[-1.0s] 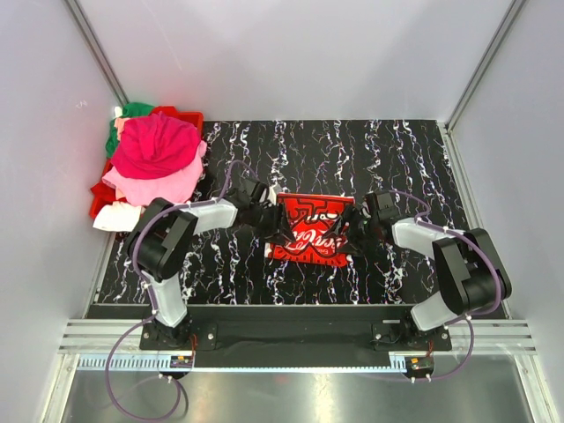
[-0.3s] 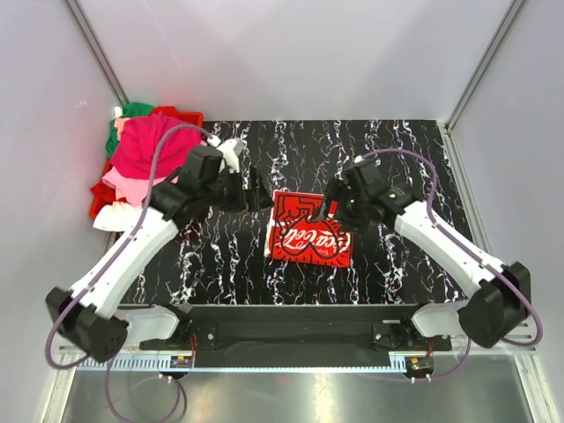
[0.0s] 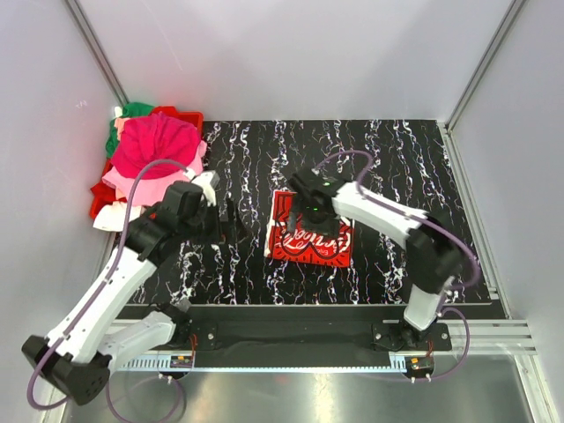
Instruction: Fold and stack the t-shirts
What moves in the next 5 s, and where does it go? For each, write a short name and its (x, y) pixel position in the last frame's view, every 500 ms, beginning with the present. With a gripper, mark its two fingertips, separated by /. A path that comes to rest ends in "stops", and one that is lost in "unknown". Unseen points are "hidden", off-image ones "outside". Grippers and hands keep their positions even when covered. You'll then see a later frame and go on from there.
red Coca-Cola t-shirt: (310, 228) (310, 228) (356, 207) (407, 170) (427, 157) (427, 157) (431, 154) (436, 150) stops
robot's left gripper: (217, 233)/(247, 232) (203, 243)/(233, 242) (199, 242)/(230, 241) (197, 241)/(228, 239) (193, 240)/(224, 236) (191, 239)/(222, 235) (190, 239)/(221, 234) (190, 239)/(220, 234) (189, 239)/(220, 233) (187, 238)/(218, 232) (175, 220)/(207, 211)
robot's right gripper: (294, 235)/(323, 240) (296, 239)/(323, 240) (340, 215)/(367, 216) (388, 170)/(413, 163) (402, 146)/(426, 137) (401, 127)/(430, 126) (384, 163)/(398, 164) (386, 159)/(399, 161) (378, 139)/(400, 143) (385, 136)/(409, 148) (341, 221)/(360, 233)

